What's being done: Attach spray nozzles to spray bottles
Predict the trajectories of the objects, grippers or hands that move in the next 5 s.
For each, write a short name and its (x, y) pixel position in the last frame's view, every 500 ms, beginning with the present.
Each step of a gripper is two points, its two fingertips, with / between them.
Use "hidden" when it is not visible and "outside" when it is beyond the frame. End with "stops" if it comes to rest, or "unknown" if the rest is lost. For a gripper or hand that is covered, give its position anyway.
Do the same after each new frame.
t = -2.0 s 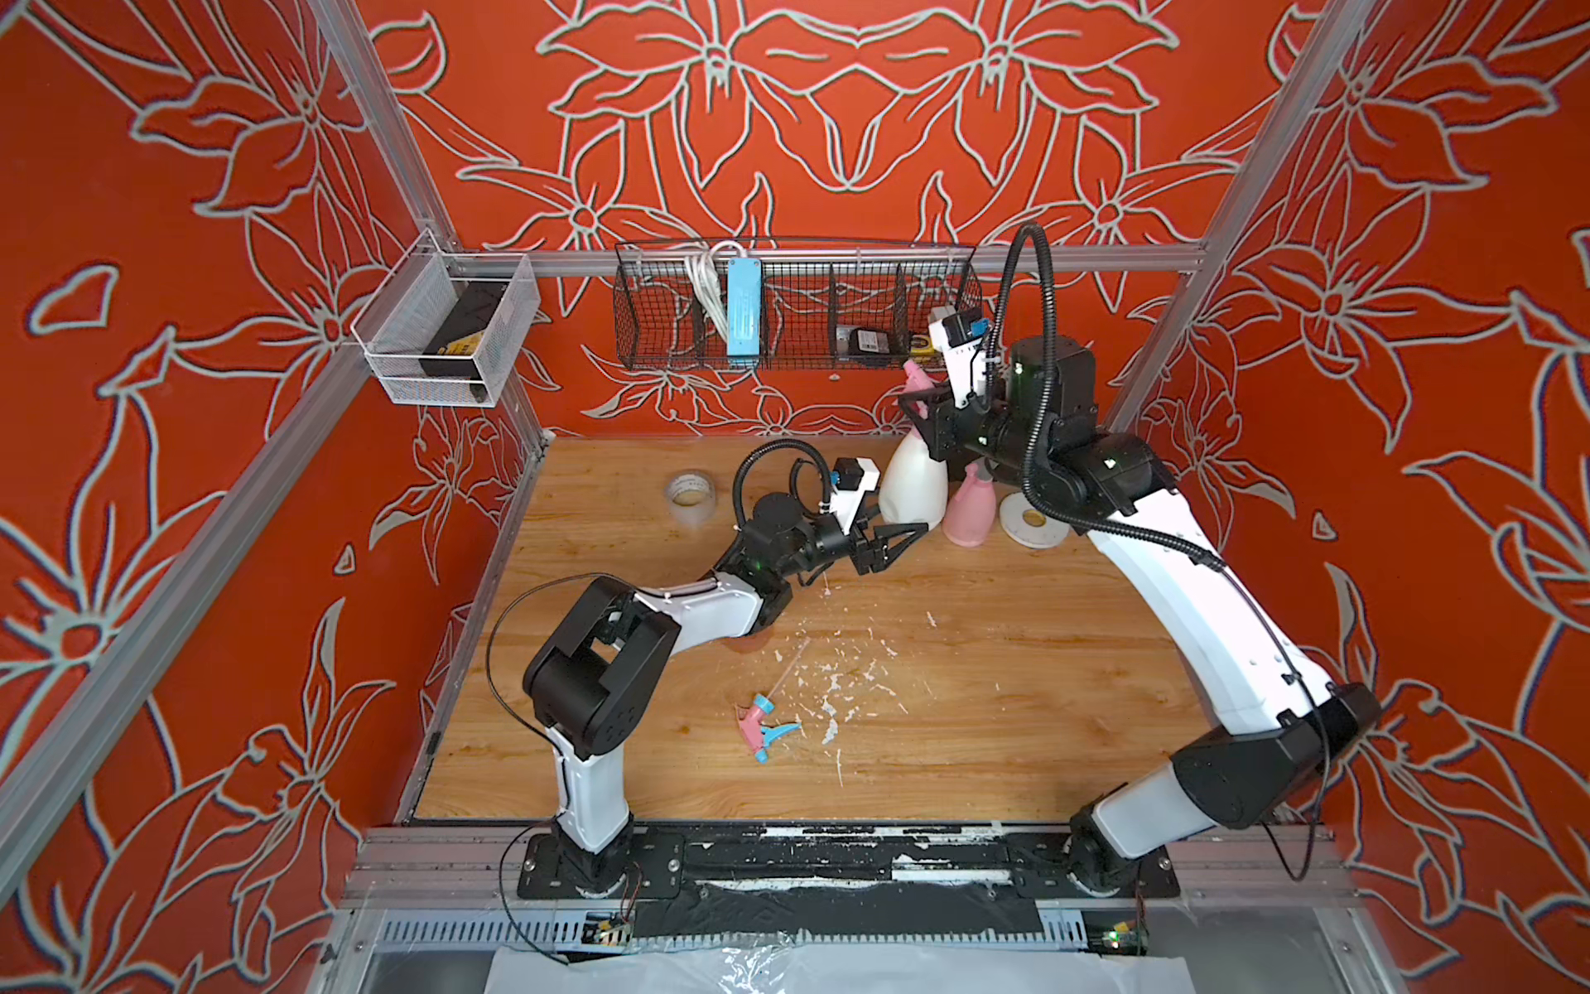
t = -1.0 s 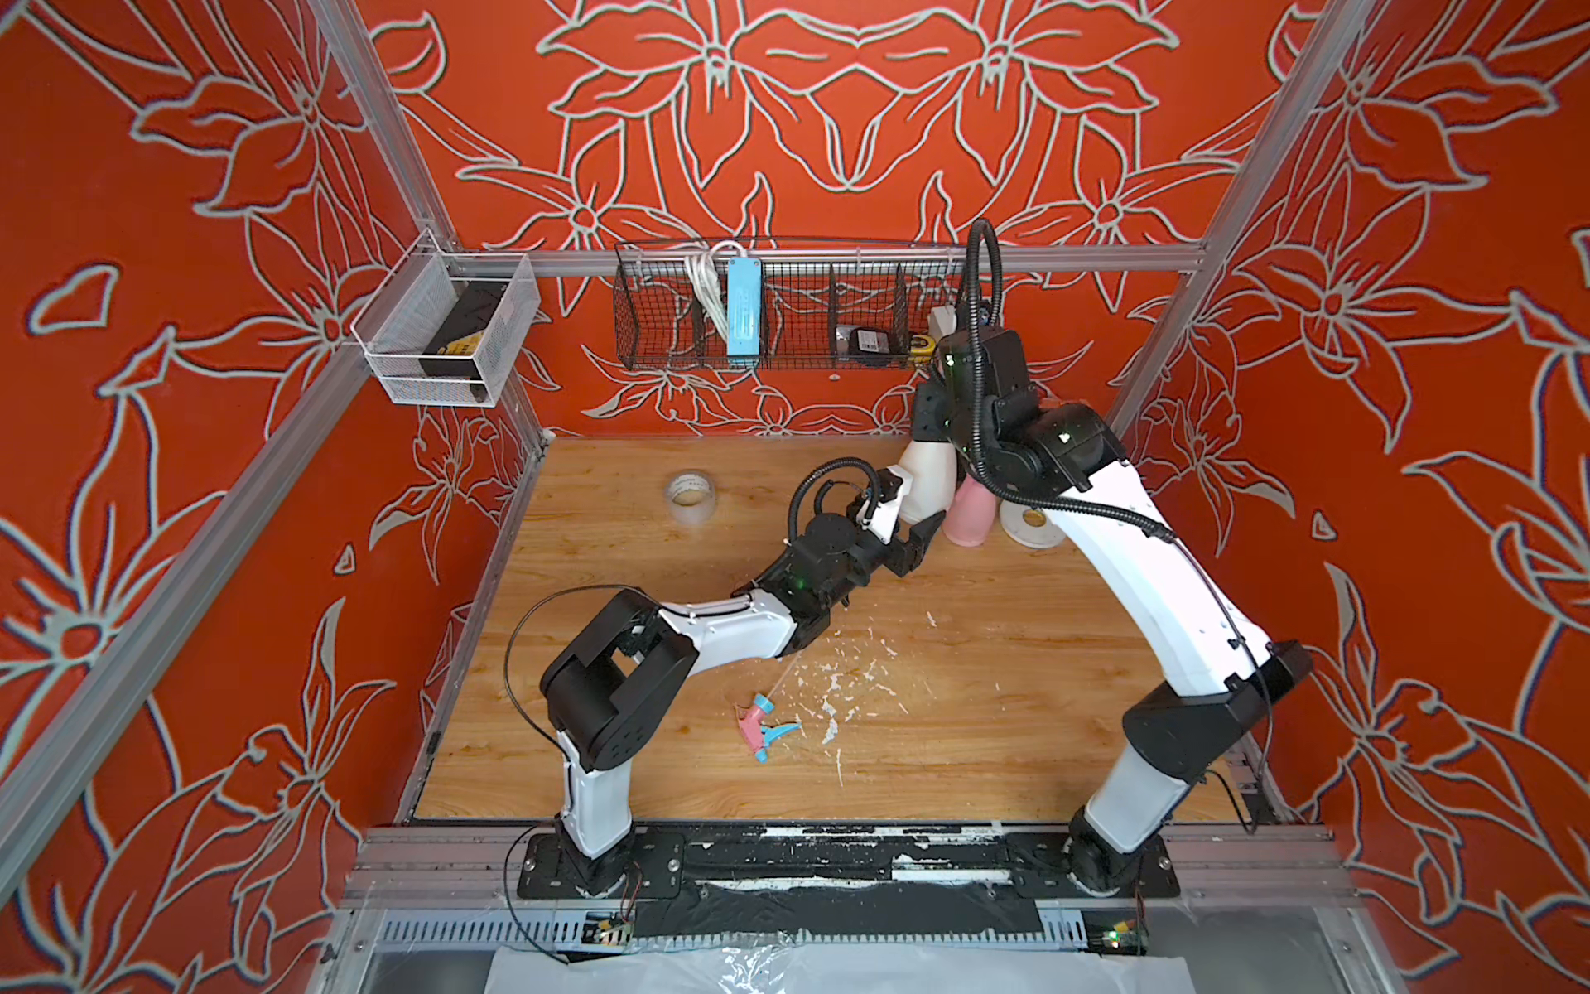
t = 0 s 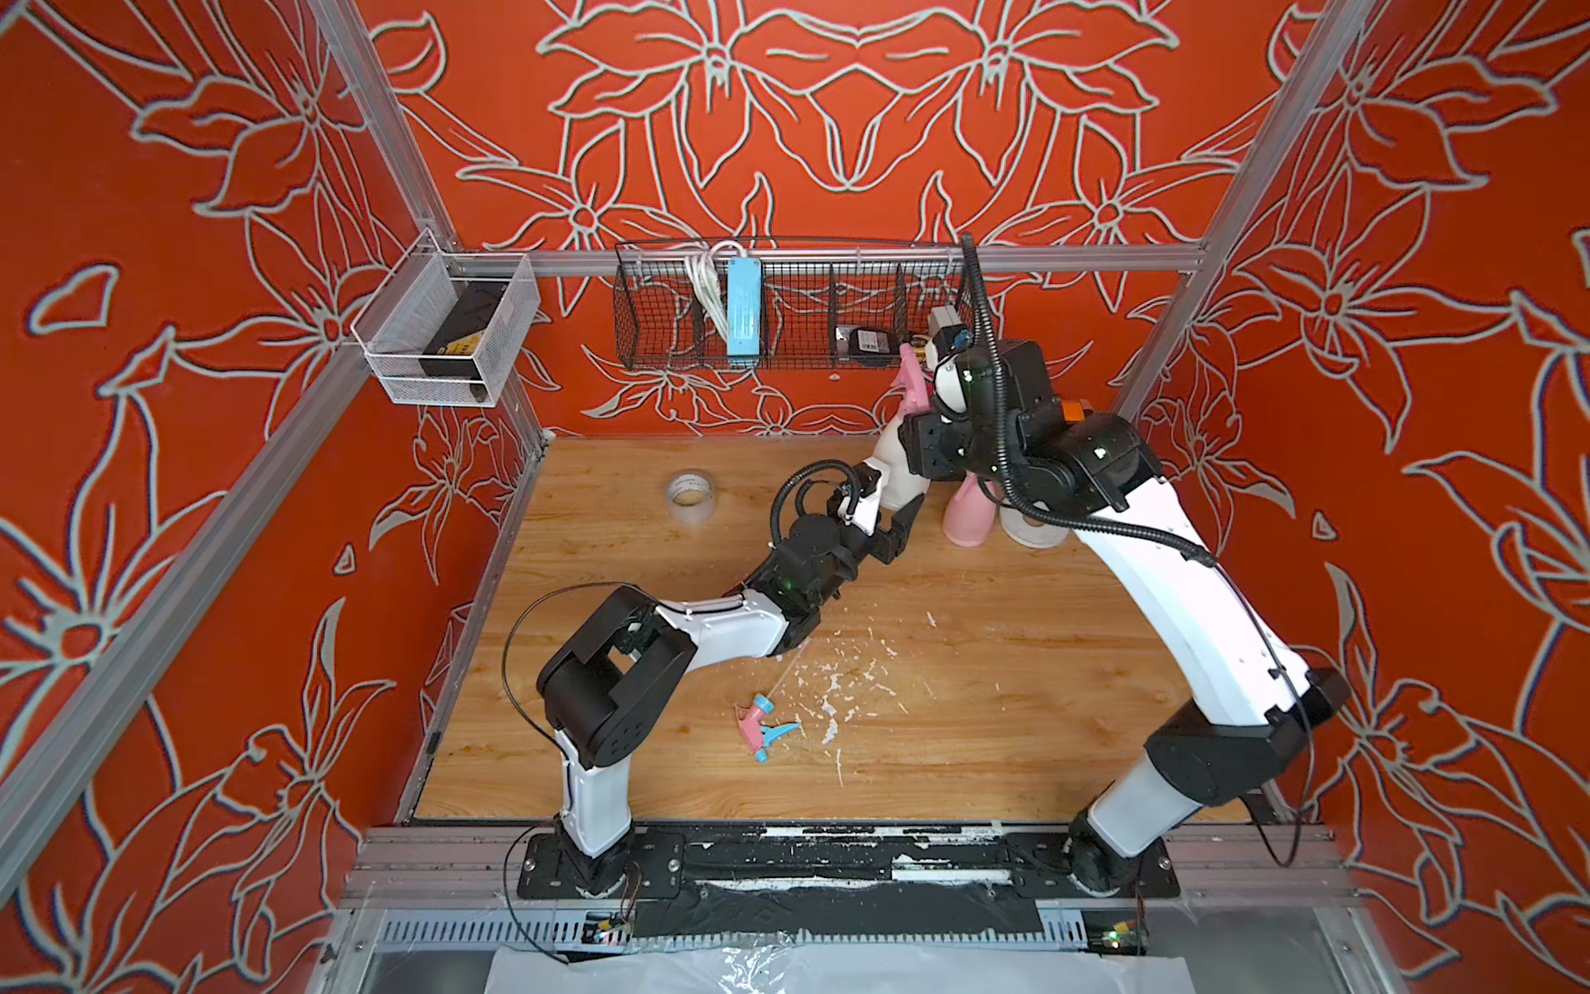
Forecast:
pink spray nozzle: (912, 380) (900, 380) (902, 380) (913, 387) (909, 397) (907, 407) (907, 417) (898, 414) (893, 418) (890, 403) (884, 386)
left gripper: (924, 495)/(877, 480) (915, 497)/(870, 480) (914, 497)/(870, 480) (914, 497)/(870, 480) (914, 502)/(869, 485) (904, 513)/(864, 494) stops
right gripper: (902, 435)/(919, 415) (920, 437)/(926, 413) (885, 426)/(894, 403) (866, 420)/(873, 400) (873, 416)/(882, 396) (918, 398)/(922, 378) (898, 404)/(906, 385) stops

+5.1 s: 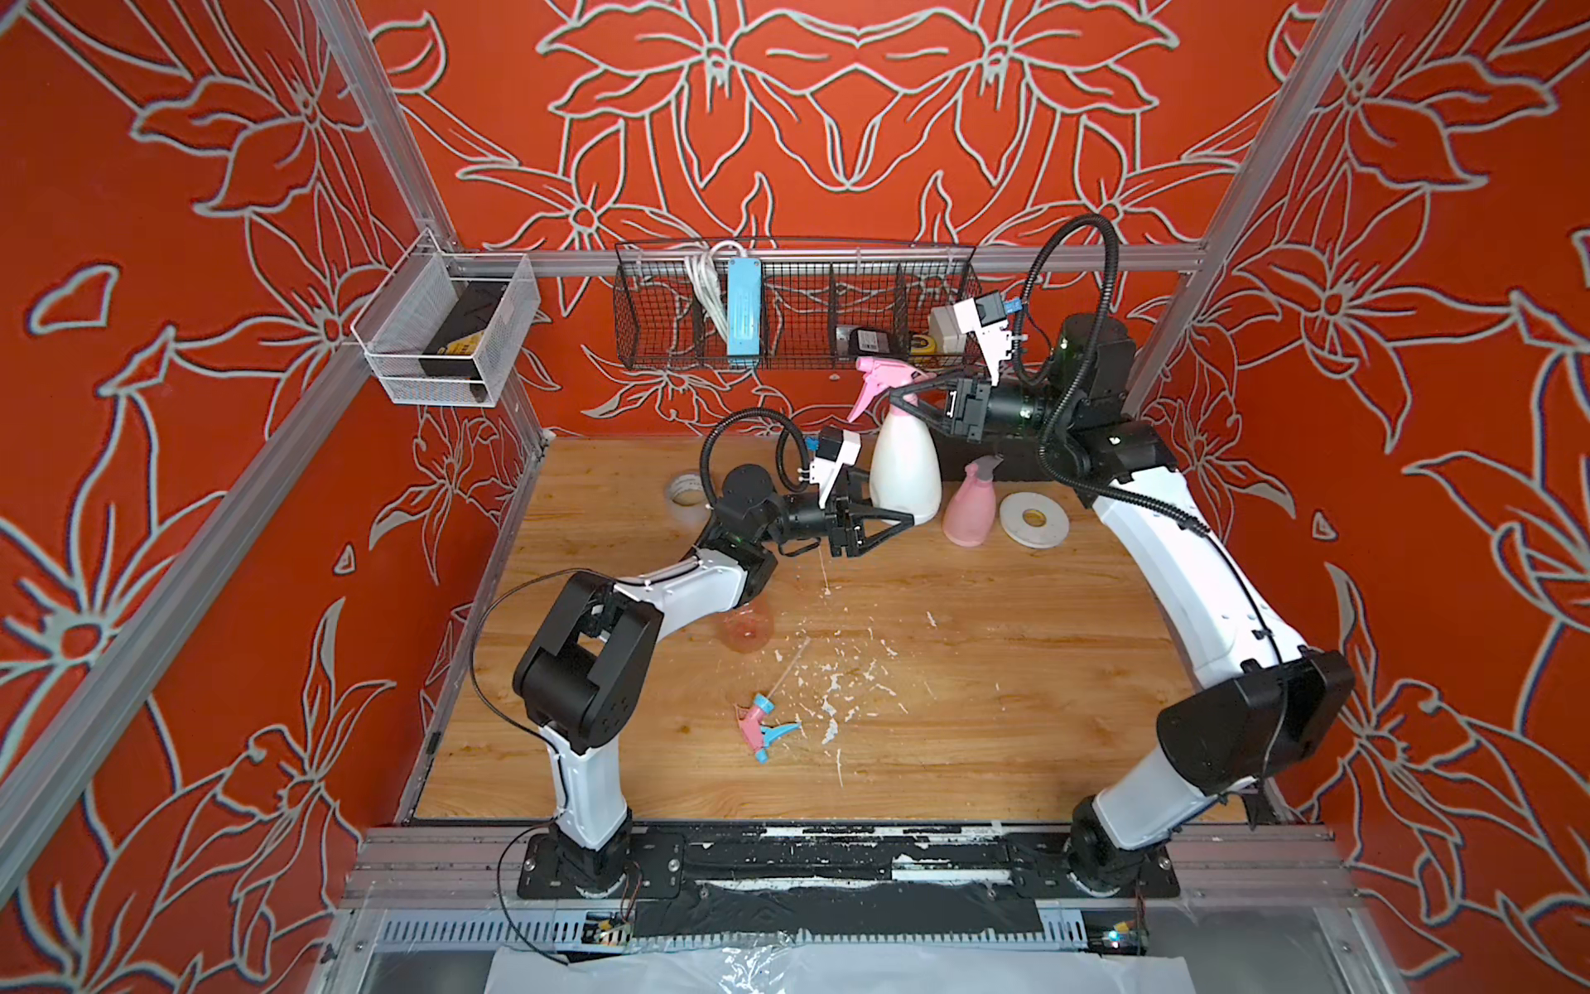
white spray bottle: (904, 467) (909, 470) (902, 467) (899, 472) (897, 457) (886, 462) (863, 502) stops
pink spray nozzle: (882, 383) (889, 385) (879, 383) (887, 385) (909, 380) (898, 391) (863, 438) (860, 454) (864, 461) stops
left gripper: (914, 517)/(874, 499) (919, 517)/(879, 499) (917, 514)/(874, 497) (909, 522)/(870, 502) (899, 507)/(855, 490) (854, 487)/(819, 481) (801, 493)/(775, 505) (752, 489)/(732, 501) (749, 498)/(726, 507) (728, 497)/(707, 506) (685, 535)/(665, 529)
right gripper: (889, 400)/(904, 385) (894, 405)/(909, 390) (882, 405)/(902, 393) (889, 408)/(909, 395) (904, 408)/(929, 395) (894, 417)/(918, 406) (862, 461)/(880, 451) (854, 476)/(873, 466) (853, 494)/(873, 484) (864, 498)/(880, 486) (818, 530)/(833, 519)

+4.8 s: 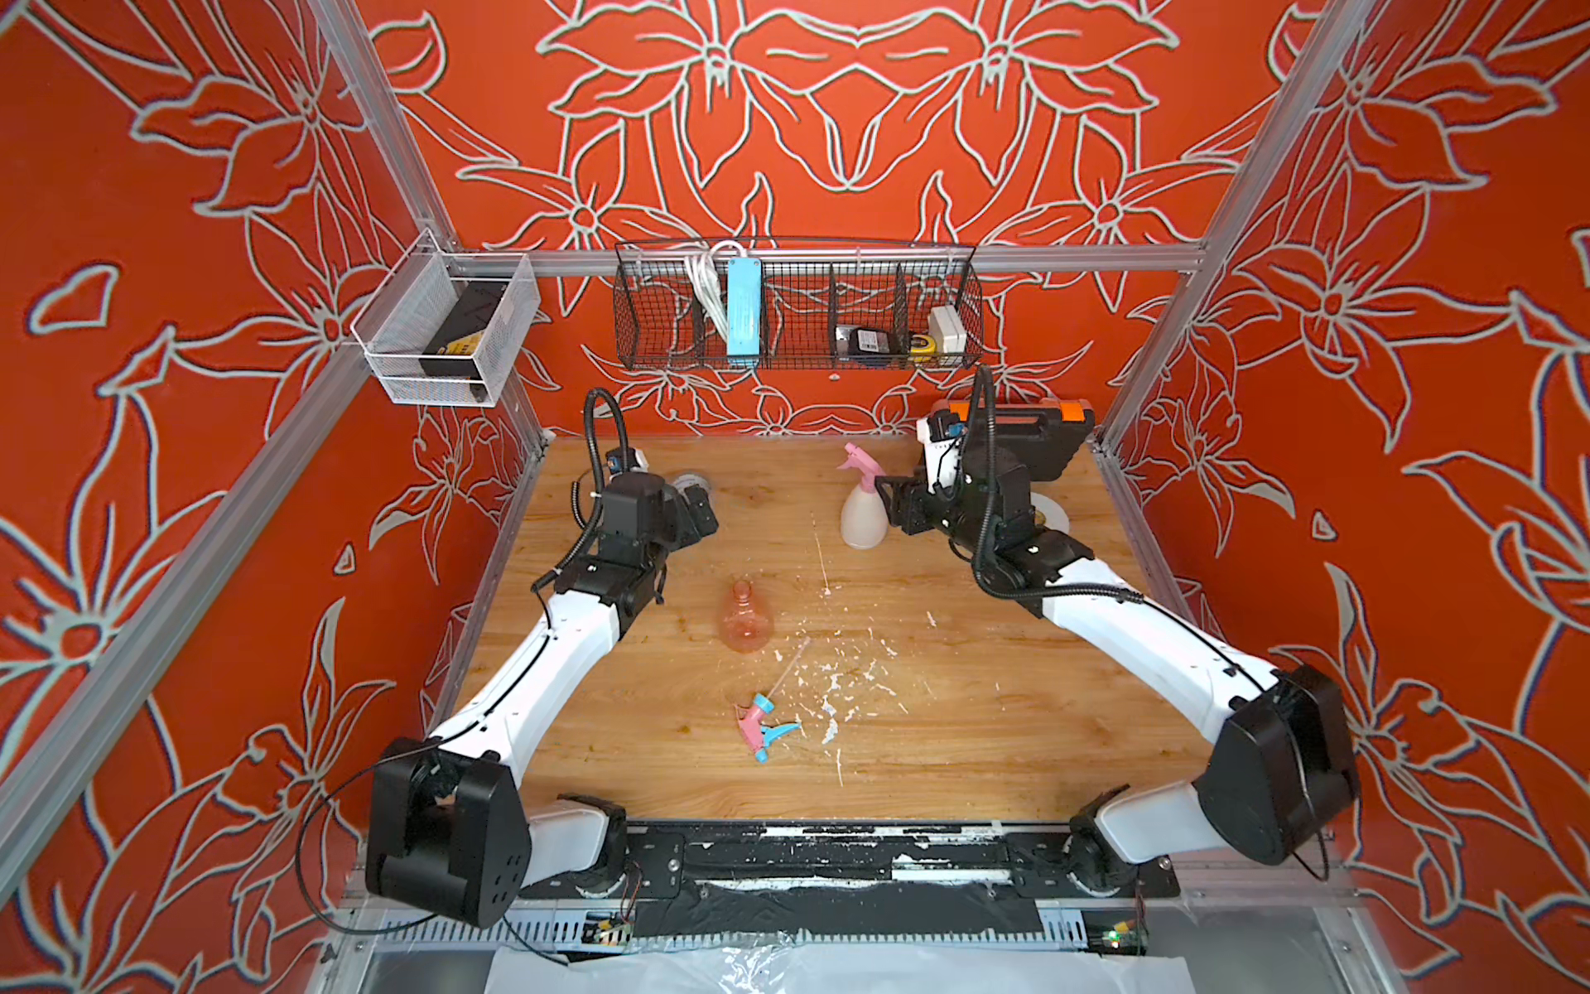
transparent pink bottle: (745, 619) (745, 619) (745, 619) (743, 619) (743, 619) (741, 619) (740, 619) (760, 565) (822, 527) (848, 516) (838, 523)
left gripper: (705, 492)/(688, 502) (661, 584)/(639, 559) (658, 591)/(631, 564) (658, 593)/(631, 566) (658, 594)/(631, 567) (660, 594)/(631, 567) (663, 592)/(637, 569) (697, 536)/(668, 535) (778, 552)/(735, 543) (827, 573)/(779, 555) (840, 573)/(794, 552)
right gripper: (877, 490)/(889, 477) (750, 577)/(768, 567) (723, 594)/(745, 581) (719, 590)/(743, 580) (718, 589)/(743, 579) (718, 587)/(741, 579) (718, 586)/(740, 579) (742, 531)/(764, 521) (802, 485)/(823, 474) (828, 471)/(848, 459) (821, 476)/(842, 463)

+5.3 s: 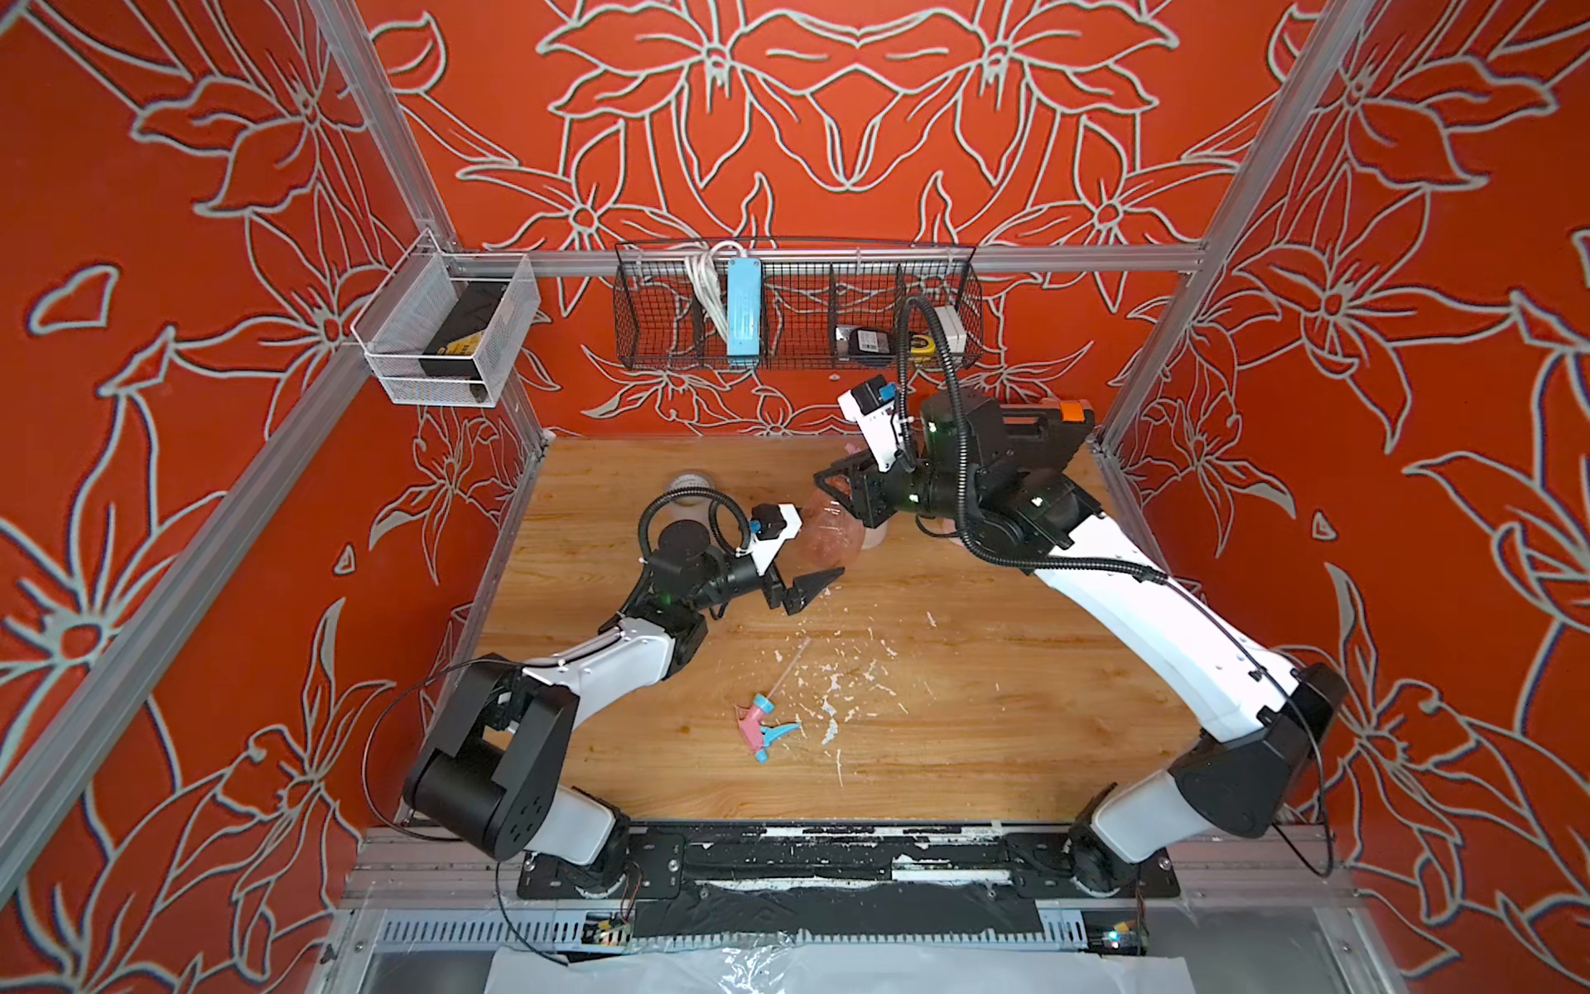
transparent pink bottle: (830, 529) (827, 529) (827, 529) (825, 529) (800, 516) (735, 489) (701, 477) stops
left gripper: (845, 569)/(800, 547) (844, 569)/(800, 546) (843, 566)/(800, 543) (843, 563)/(799, 541) (824, 552)/(778, 532) (765, 525)/(718, 513) (733, 512)/(686, 504) stops
right gripper: (815, 480)/(837, 467) (812, 480)/(834, 467) (811, 479)/(832, 466) (811, 478)/(831, 465) (812, 482)/(834, 467) (798, 600)/(817, 588) (771, 682)/(790, 674) (765, 702)/(782, 694) (781, 730)/(790, 712) (784, 731)/(791, 711) (778, 718)/(788, 703)

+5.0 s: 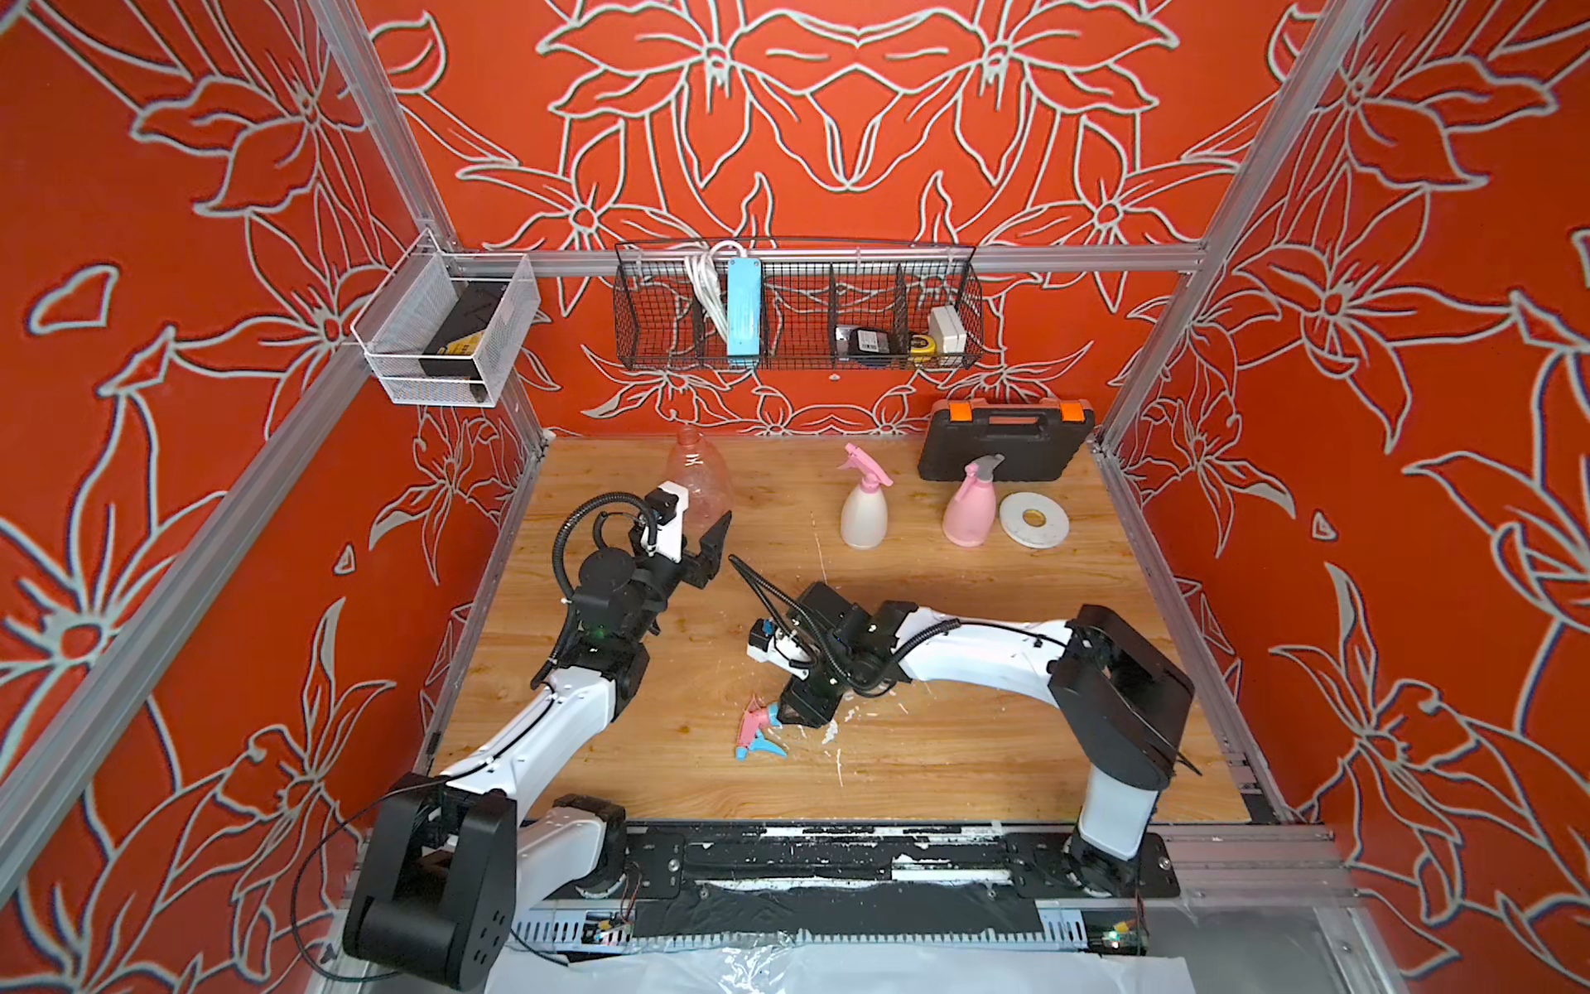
transparent pink bottle: (698, 475) (698, 475) (703, 477) (802, 524) (815, 549) (815, 552) (827, 562) (829, 562) (838, 562) (865, 563) (881, 563)
pink and blue spray nozzle: (763, 728) (763, 731) (778, 703) (899, 624) (914, 624) (917, 621) (914, 621) (912, 623) (938, 544) (922, 430) (893, 374)
left gripper: (730, 509)/(681, 502) (730, 509)/(681, 502) (735, 512)/(686, 504) (827, 559)/(780, 547) (837, 584)/(792, 572) (837, 589)/(792, 574) (847, 599)/(802, 581) (847, 599)/(804, 581) (855, 599)/(812, 581) (880, 605)/(837, 583) (897, 606)/(854, 581)
right gripper: (778, 718)/(788, 703) (792, 728)/(795, 708) (805, 708)/(805, 688) (912, 644)/(919, 626) (912, 639)/(924, 624) (914, 634)/(929, 624) (912, 639)/(927, 626) (907, 637)/(925, 626) (933, 560)/(952, 550) (917, 450)/(937, 443) (889, 398)/(911, 392)

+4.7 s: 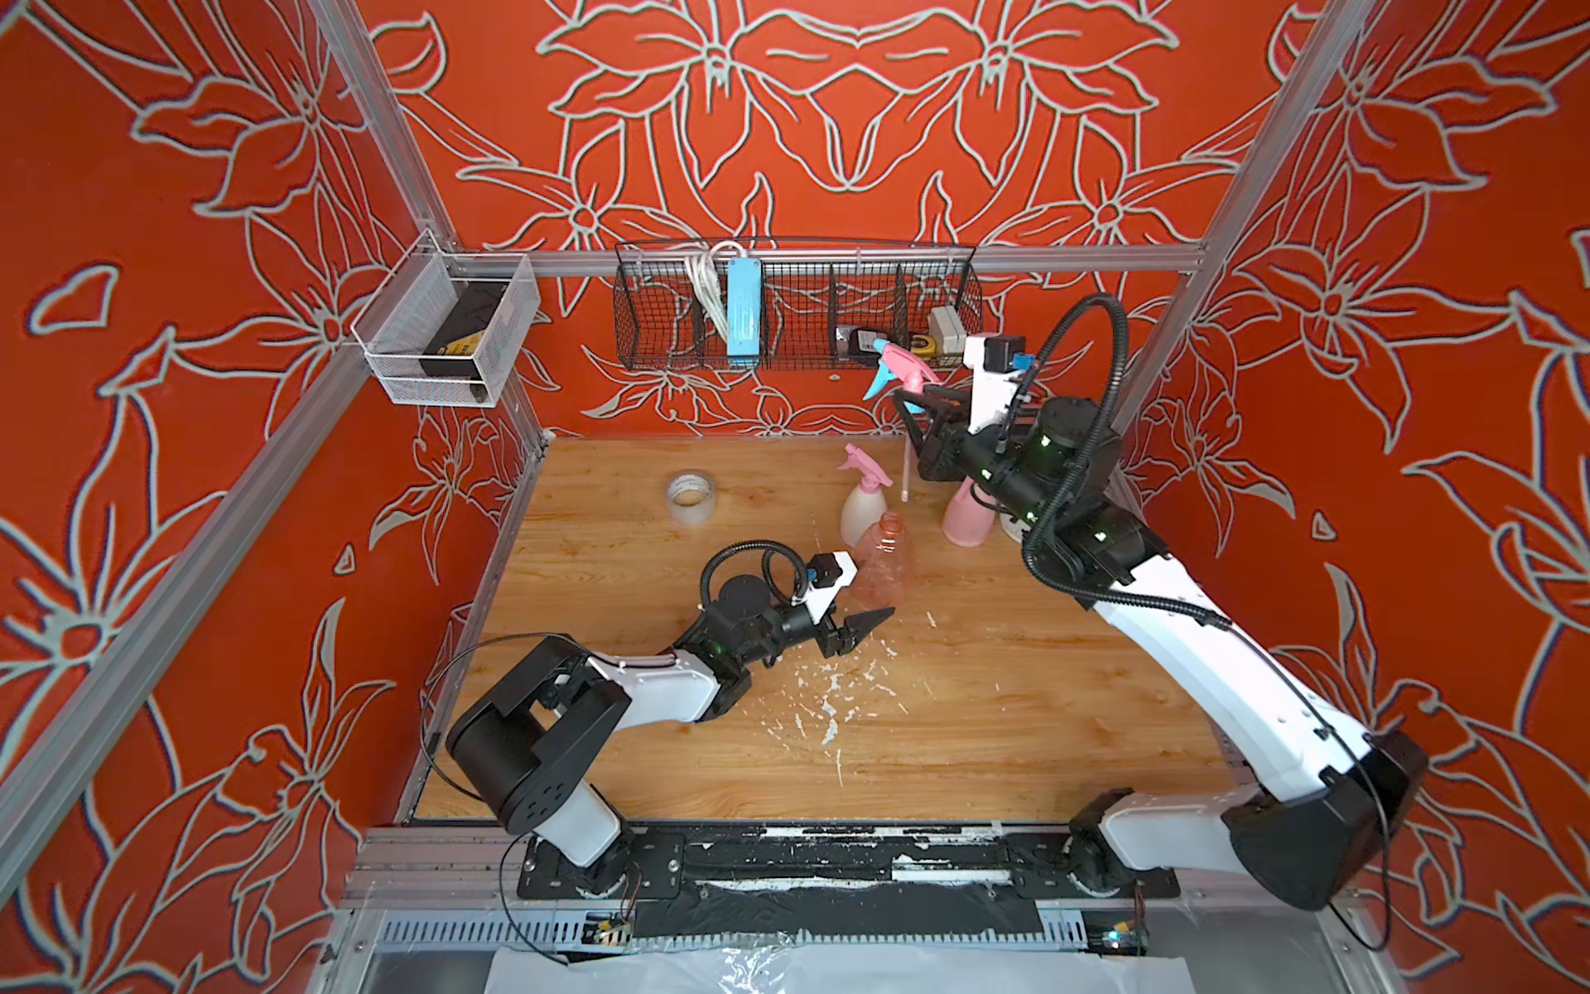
transparent pink bottle: (879, 564) (882, 562) (884, 560) (880, 539) (874, 517) (874, 522) (863, 527) (852, 531) stops
pink and blue spray nozzle: (902, 380) (887, 370) (897, 376) (891, 408) (914, 440) (914, 450) (895, 460) (883, 464) stops
left gripper: (894, 609)/(852, 584) (899, 604)/(855, 579) (901, 600)/(857, 575) (903, 581)/(855, 557) (904, 554)/(852, 534) (901, 561)/(852, 540) (884, 567)/(838, 544) (869, 573)/(824, 549) stops
right gripper: (897, 403)/(917, 398) (885, 395)/(907, 388) (893, 403)/(913, 394) (883, 435)/(904, 425) (885, 472)/(909, 465) (911, 469)/(932, 458) (898, 458)/(917, 444) (872, 450)/(891, 435) stops

